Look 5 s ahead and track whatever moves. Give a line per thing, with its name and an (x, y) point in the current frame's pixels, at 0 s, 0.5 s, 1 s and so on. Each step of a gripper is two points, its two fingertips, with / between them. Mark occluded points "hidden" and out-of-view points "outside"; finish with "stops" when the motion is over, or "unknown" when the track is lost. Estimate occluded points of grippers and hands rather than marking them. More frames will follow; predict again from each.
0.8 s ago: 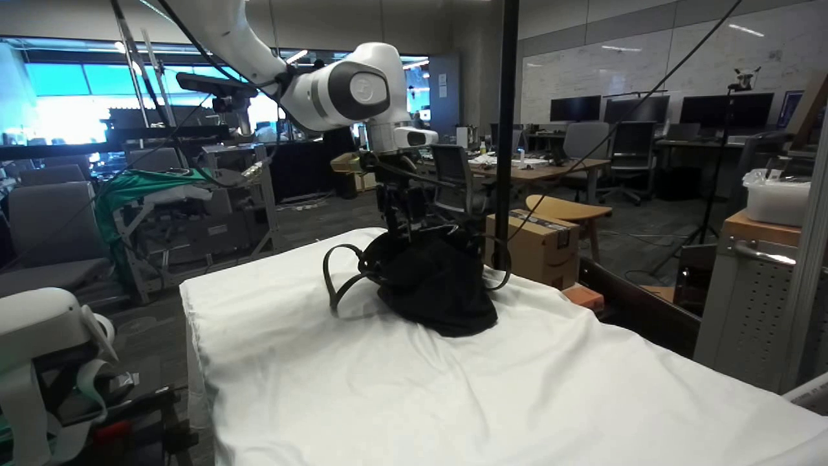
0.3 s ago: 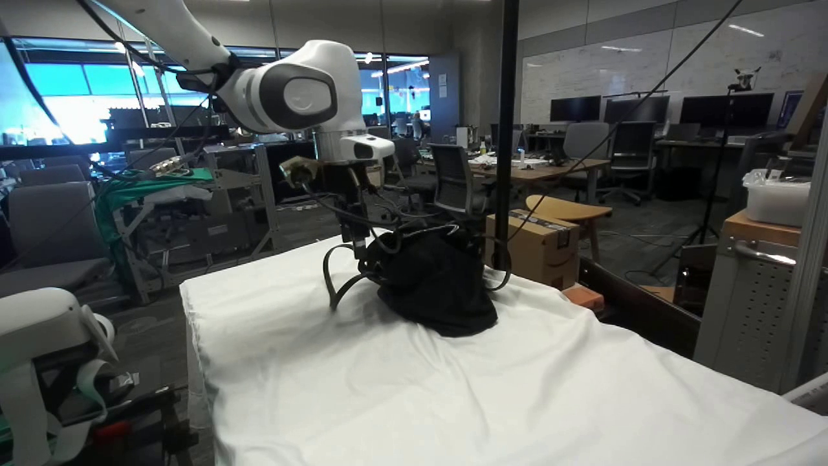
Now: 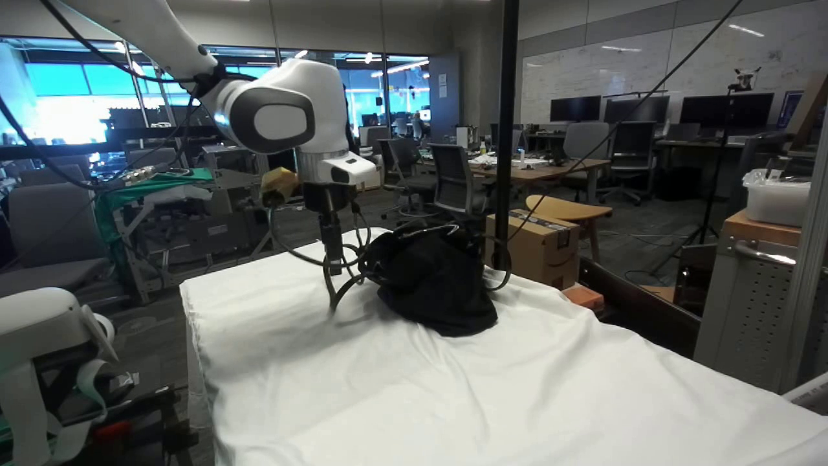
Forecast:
gripper: (337, 273)/(331, 252) (329, 293)/(324, 266) (347, 291)/(333, 265) (361, 263)/(340, 239) (370, 301)/(347, 272) (371, 293)/(346, 267) (369, 290)/(343, 265) (375, 309)/(350, 281) (388, 310)/(359, 284) (383, 314)/(360, 296) (360, 293)/(353, 289)

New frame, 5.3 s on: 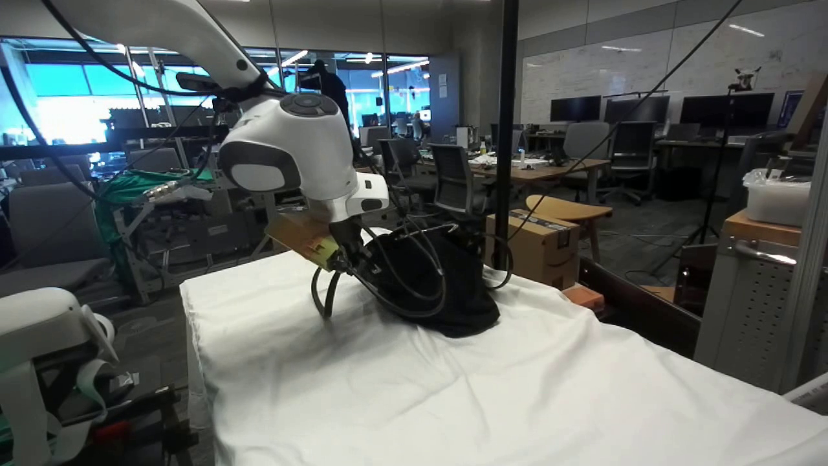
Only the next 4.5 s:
black handbag: (430, 277) (433, 271) (436, 252) (436, 250) (431, 266) (427, 278) (422, 284) stops
gripper: (356, 275)/(350, 272) (372, 240)/(366, 237) (401, 200)/(396, 197) (412, 190)/(407, 188) (411, 219)/(399, 212) (399, 239)/(377, 221) (369, 257)/(350, 238) (354, 257)/(339, 239) (312, 238)/(306, 224) (277, 220)/(272, 208)

